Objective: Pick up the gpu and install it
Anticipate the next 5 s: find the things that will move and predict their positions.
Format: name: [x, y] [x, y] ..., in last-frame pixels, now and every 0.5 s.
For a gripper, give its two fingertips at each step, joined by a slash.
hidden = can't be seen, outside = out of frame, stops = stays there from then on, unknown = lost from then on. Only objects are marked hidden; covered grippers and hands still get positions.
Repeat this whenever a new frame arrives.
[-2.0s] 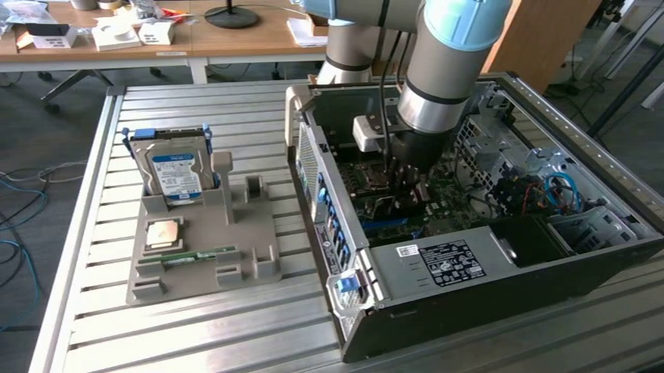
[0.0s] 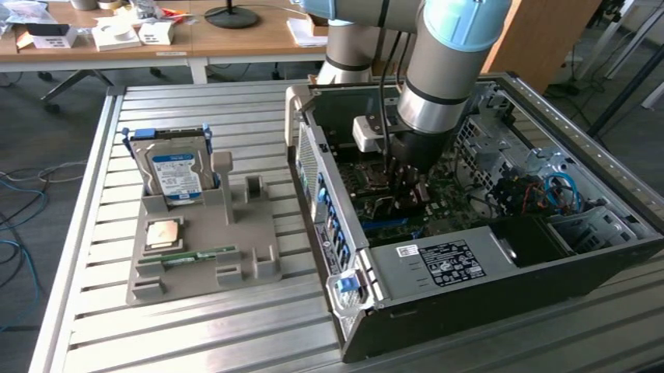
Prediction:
gripper: [391, 203]/[394, 211] [391, 203]/[394, 211] [390, 203]/[394, 212] [390, 201]/[395, 213] [391, 197]/[397, 209] [394, 189]/[400, 200] [397, 179]/[403, 191] [400, 171]/[406, 183] [402, 165]/[408, 177] stops

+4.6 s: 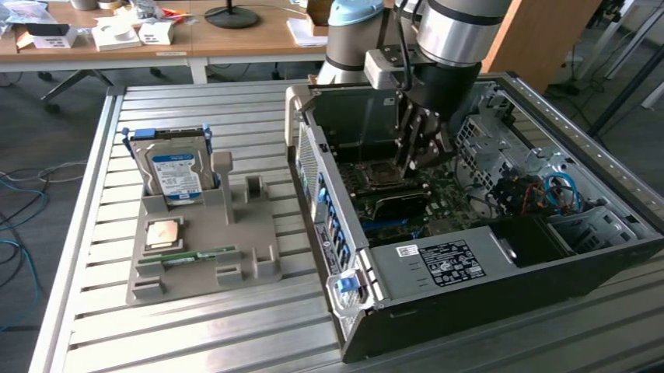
gripper: [403, 163]/[409, 175] [403, 163]/[409, 175] [403, 163]/[409, 175] [404, 167]/[407, 172] [406, 169]/[406, 169] [406, 169]/[406, 169] [406, 169]/[406, 169] [404, 172]/[405, 173] stops

